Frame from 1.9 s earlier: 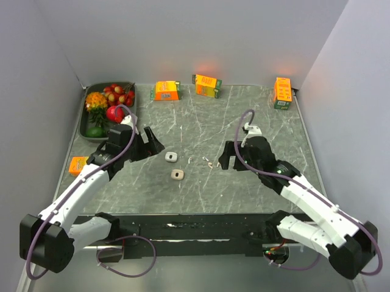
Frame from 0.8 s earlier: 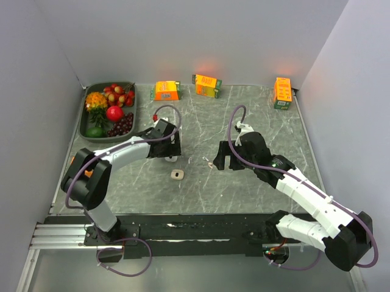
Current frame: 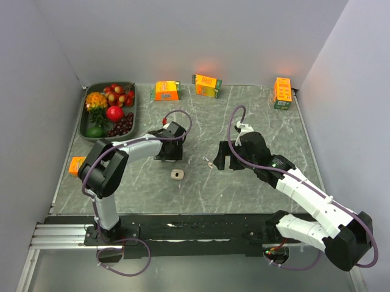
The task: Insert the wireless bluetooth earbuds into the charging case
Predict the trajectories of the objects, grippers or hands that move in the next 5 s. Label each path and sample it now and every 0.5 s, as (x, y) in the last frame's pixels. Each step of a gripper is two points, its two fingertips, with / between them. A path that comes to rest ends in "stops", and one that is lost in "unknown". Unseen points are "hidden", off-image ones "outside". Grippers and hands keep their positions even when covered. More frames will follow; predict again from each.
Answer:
white charging case: (171, 157) (167, 159) (175, 151) (177, 159) (180, 164) (182, 166) (181, 164) (180, 165) (178, 163) stops
robot's left gripper: (161, 158)/(176, 159) (162, 160)/(173, 160) (170, 150)/(180, 155) (176, 154)/(184, 165) (179, 158)/(186, 170) (179, 159)/(186, 171) (179, 159)/(186, 171) (176, 160)/(184, 172) (176, 157)/(184, 169) stops
robot's right gripper: (215, 162)/(233, 160) (214, 162)/(232, 160) (209, 151)/(225, 149) (194, 161)/(208, 155) (186, 159)/(200, 153) (180, 162)/(191, 158) (182, 163)/(186, 161) (184, 162)/(184, 162) (181, 163)/(190, 159) (178, 160)/(187, 157) (178, 162)/(181, 161)

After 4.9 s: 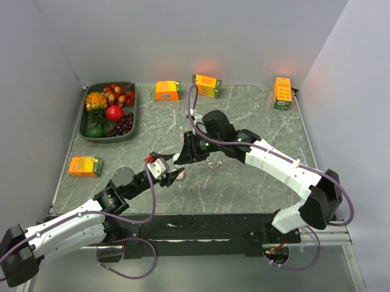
white charging case: (177, 160) (181, 161) (185, 161) (189, 155) (191, 151) (190, 156) (188, 160) (185, 162) stops
robot's left gripper: (176, 156)/(184, 167) (174, 150)/(187, 170) (180, 154)/(192, 175) (180, 151)/(197, 162) (181, 156)/(197, 163) (172, 161)/(186, 176) (177, 156)/(189, 170) (182, 156)/(193, 173) (183, 157)/(193, 172) stops
robot's right gripper: (178, 162)/(181, 161) (183, 163)/(187, 162) (186, 164)/(189, 162) (189, 158)/(192, 156) (191, 155)/(195, 153) (192, 157)/(195, 155) (192, 162)/(195, 160) (186, 164)/(189, 163) (185, 165)/(188, 163) (186, 166)/(190, 163) (182, 163)/(192, 157)

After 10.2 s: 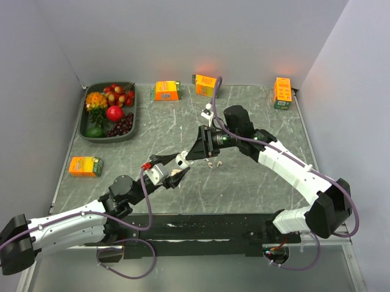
white charging case: (183, 160) (183, 159) (191, 155) (198, 160) (198, 168) (196, 175) (196, 176) (196, 177) (194, 177) (190, 172) (190, 174)
robot's left gripper: (180, 154)/(189, 167) (180, 154)/(189, 166) (177, 148)/(193, 167) (180, 151)/(193, 170) (188, 161)/(196, 183) (193, 167)/(198, 185) (196, 174)/(198, 184) (197, 179)/(197, 182) (194, 178)/(195, 183) (189, 173)/(191, 177) (193, 176)/(194, 181)
robot's right gripper: (186, 158)/(190, 157) (187, 158)/(188, 157) (196, 152)/(197, 152) (204, 153)/(205, 151) (201, 167)/(202, 165) (198, 171)/(199, 168) (198, 171)/(198, 169) (197, 172)/(198, 170) (194, 174)/(195, 170) (192, 171)/(194, 162) (189, 170)/(192, 162)

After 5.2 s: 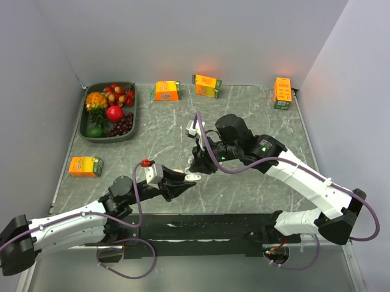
white charging case: (192, 176) (192, 178) (191, 179) (191, 178) (189, 175) (188, 173) (189, 175) (188, 175) (187, 174) (183, 174) (178, 174)
robot's left gripper: (194, 177)/(195, 182) (194, 180)/(196, 184) (194, 175)/(198, 187) (196, 180)/(198, 185) (193, 176)/(195, 180) (193, 175)/(195, 179) (194, 177)/(196, 182) (194, 177)/(196, 182) (193, 175)/(195, 180) (191, 174)/(193, 179) (183, 177)/(186, 181)
robot's right gripper: (190, 169)/(190, 166) (191, 170)/(191, 170) (190, 171)/(190, 171) (189, 171)/(189, 170) (186, 175)/(188, 164) (187, 171)/(190, 161) (187, 170)/(191, 160) (187, 170)/(191, 160) (186, 168)/(190, 157) (209, 144)/(214, 140) (213, 155)/(219, 154)

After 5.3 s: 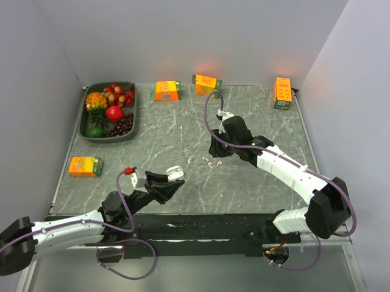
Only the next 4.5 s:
white charging case: (175, 174) (172, 172) (177, 177) (176, 180) (178, 182) (174, 180) stops
robot's right gripper: (210, 151)/(216, 150) (210, 149)/(216, 148) (211, 147)/(217, 146) (214, 147)/(220, 146) (205, 151)/(213, 149) (200, 156)/(208, 153) (201, 158)/(208, 156) (202, 156)/(207, 154) (201, 157)/(206, 155) (203, 158)/(205, 157)

